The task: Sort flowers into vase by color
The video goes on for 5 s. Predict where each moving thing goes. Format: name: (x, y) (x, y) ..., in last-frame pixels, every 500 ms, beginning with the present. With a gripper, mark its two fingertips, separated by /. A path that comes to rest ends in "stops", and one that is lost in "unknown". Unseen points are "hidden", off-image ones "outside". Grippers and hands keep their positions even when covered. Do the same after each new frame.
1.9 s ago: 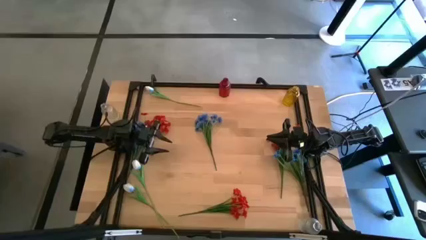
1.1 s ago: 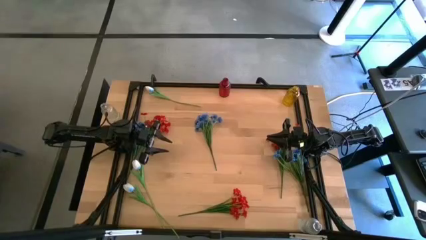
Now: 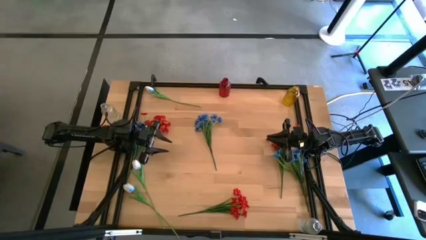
blue flower bunch: (294, 169) (294, 169) (294, 169) (294, 169) (294, 169) (294, 169) (290, 161) (284, 152) (279, 143) (301, 73) (308, 61)
red flower bunch: (282, 152) (282, 152) (282, 152) (282, 152) (282, 152) (282, 152) (277, 151) (272, 151) (266, 150) stops
robot's left gripper: (172, 144)/(169, 152) (172, 144)/(169, 152) (172, 144)/(169, 152) (172, 144)/(169, 152) (172, 144)/(169, 152) (172, 144)/(169, 152) (172, 144)/(169, 152) (173, 136)/(172, 145) (172, 134)/(171, 142) (159, 117)/(155, 123) (174, 113)/(172, 120)
robot's right gripper: (266, 138)/(266, 137) (261, 145)/(261, 144) (245, 144)/(245, 143) (263, 142)/(266, 141) (274, 164)/(280, 161) (289, 181)/(297, 177) (292, 178)/(302, 174) (293, 173)/(295, 172) (277, 152)/(278, 152) (294, 78)/(295, 78) (304, 65)/(305, 65)

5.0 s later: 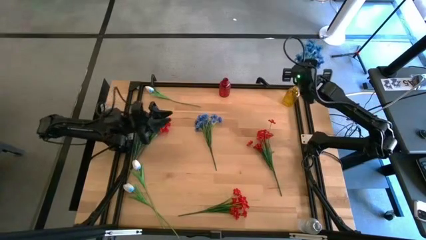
blue flower bunch: (308, 61) (304, 66) (302, 73) (300, 80) stops
blue flower bunch: (208, 132) (208, 132) (208, 132) (208, 132) (208, 132) (208, 132) (210, 131) (215, 128) (220, 112) (227, 102) (235, 100)
robot's left gripper: (174, 113)/(172, 120) (179, 103)/(180, 110) (175, 97)/(177, 105) (173, 104)/(176, 110) (177, 132)/(181, 136) (197, 135)/(204, 138) (203, 133)/(210, 134) (213, 129)/(215, 129) (222, 108)/(222, 108) (220, 120)/(220, 120) (221, 121)/(220, 121)
robot's right gripper: (304, 65)/(305, 65) (302, 68)/(303, 68) (299, 77)/(306, 78) (291, 89)/(302, 91) (287, 101)/(298, 101) (274, 111)/(284, 109) (271, 114)/(280, 110) (259, 114)/(267, 109) (239, 131)/(244, 125) (223, 128)/(223, 118) (214, 132)/(214, 125)

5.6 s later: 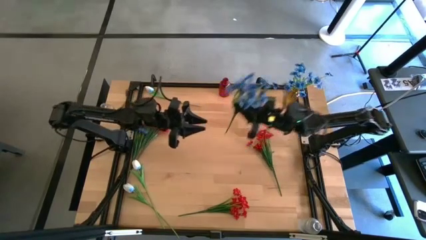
blue flower bunch: (301, 81) (300, 81) (300, 81) (299, 80) (298, 80) (298, 80) (296, 79) (294, 77) stops
blue flower bunch: (246, 99) (284, 74) (323, 50) (335, 58) (338, 71) (329, 73) (315, 73) (308, 73) (302, 75) (300, 75) (298, 73)
robot's left gripper: (206, 123)/(204, 129) (196, 112)/(195, 118) (199, 119)/(197, 125) (199, 120)/(198, 125) (200, 115)/(199, 121) (200, 115)/(200, 120) (197, 111)/(197, 116) (196, 116)/(197, 121) (178, 114)/(181, 119) (177, 114)/(181, 118) (181, 112)/(185, 116)
robot's right gripper: (234, 103)/(235, 102) (310, 51)/(311, 51) (328, 50)/(328, 50) (348, 59)/(348, 59) (326, 74)/(326, 74) (320, 78)/(321, 78) (311, 73)/(311, 73) (305, 73)/(305, 73) (295, 79)/(300, 80) (291, 83)/(300, 84) (297, 78)/(302, 79)

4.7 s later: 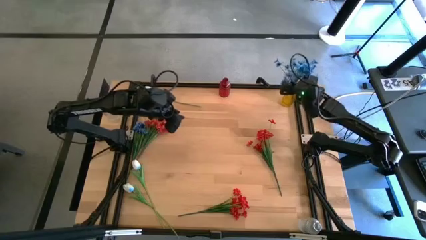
blue flower bunch: (139, 139) (139, 139) (139, 139) (139, 139) (139, 139) (139, 139) (139, 139) (147, 131) (183, 100) (219, 98) (226, 103)
red flower bunch: (152, 132) (152, 132) (152, 132) (152, 132) (152, 132) (153, 133) (154, 134) (158, 136) (166, 137) stops
robot's left gripper: (180, 113)/(184, 118) (181, 112)/(184, 117) (180, 109)/(184, 113) (175, 104)/(182, 106) (153, 134)/(160, 137) (135, 139)/(141, 142) (136, 142)/(141, 146) (144, 138)/(144, 138) (189, 105)/(189, 105) (223, 111)/(223, 111) (228, 114)/(228, 114)
robot's right gripper: (292, 80)/(300, 82) (298, 79)/(299, 80) (289, 85)/(292, 85) (287, 88)/(297, 89) (283, 91)/(293, 91) (280, 96)/(289, 93) (284, 97)/(292, 94) (286, 99)/(294, 95) (269, 101)/(273, 94) (231, 118)/(232, 108) (226, 122)/(227, 113)

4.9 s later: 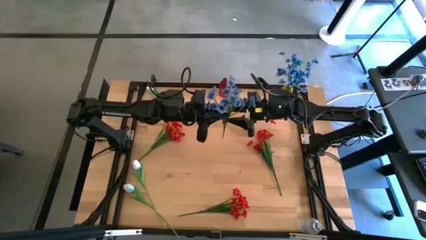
blue flower bunch: (226, 104) (223, 101) (220, 98) (227, 86) (284, 61) (324, 59) (335, 67) (349, 71) (347, 69) (335, 65) (323, 64)
robot's left gripper: (228, 115)/(228, 115) (223, 109)/(223, 110) (223, 110)/(223, 110) (221, 110)/(221, 115) (188, 103)/(188, 110) (189, 102)/(190, 108) (202, 97)/(204, 102) (193, 83)/(196, 88) (182, 64)/(186, 68) (183, 64)/(186, 69) (183, 67)/(186, 72)
robot's right gripper: (226, 121)/(227, 111) (227, 120)/(226, 109) (220, 122)/(219, 109) (219, 111)/(219, 110) (269, 66)/(269, 65) (313, 68)/(314, 68) (305, 82)/(305, 82) (319, 82)/(319, 83) (339, 68)/(339, 68) (323, 66)/(323, 66) (308, 69)/(308, 69)

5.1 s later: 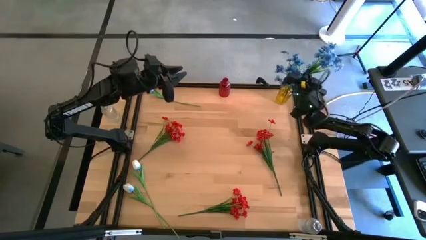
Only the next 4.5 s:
blue flower bunch: (290, 73) (287, 75) (285, 75) (284, 75) (282, 78) (281, 81) (280, 86) (278, 91) (277, 97) (275, 99)
blue flower bunch: (294, 72) (291, 72) (290, 72) (288, 73) (287, 76) (286, 80) (285, 85) (283, 90) (282, 95) (279, 97)
blue flower bunch: (320, 64) (312, 63) (307, 64) (302, 67) (293, 75) (288, 80) (286, 84) (284, 90) (282, 95) (278, 96)
yellow glass vase: (284, 95) (283, 94) (282, 94) (280, 95) (276, 98) (273, 102) (271, 106) (270, 111) (269, 115) (268, 118)
robot's left gripper: (183, 68)/(186, 73) (182, 71)/(186, 75) (182, 72)/(186, 76) (182, 72)/(186, 76) (184, 74)/(187, 79) (186, 81)/(188, 87) (184, 88)/(186, 94) (186, 100)/(187, 106) stops
robot's right gripper: (308, 69)/(308, 69) (303, 66)/(303, 66) (300, 65)/(301, 65) (294, 68)/(294, 68) (283, 79)/(284, 80) (275, 89)/(279, 89) (273, 92)/(282, 91) (264, 117)/(271, 114) (267, 123)/(274, 119) (284, 116)/(285, 116)

